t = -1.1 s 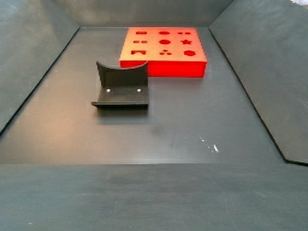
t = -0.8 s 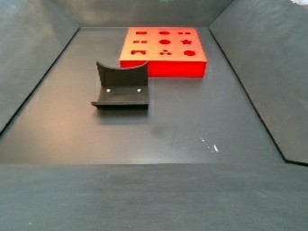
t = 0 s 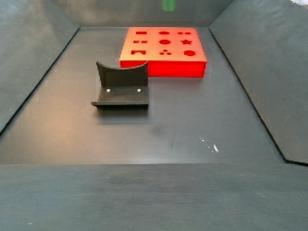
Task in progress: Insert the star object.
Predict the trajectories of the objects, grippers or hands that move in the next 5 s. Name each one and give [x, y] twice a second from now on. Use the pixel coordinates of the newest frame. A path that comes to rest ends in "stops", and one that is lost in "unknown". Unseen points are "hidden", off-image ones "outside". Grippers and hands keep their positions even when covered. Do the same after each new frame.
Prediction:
green star peg: [169, 5] [171, 8] [175, 13] [180, 15] [187, 17] [187, 17] [187, 19] [187, 21] [187, 22] [187, 23] [188, 25]

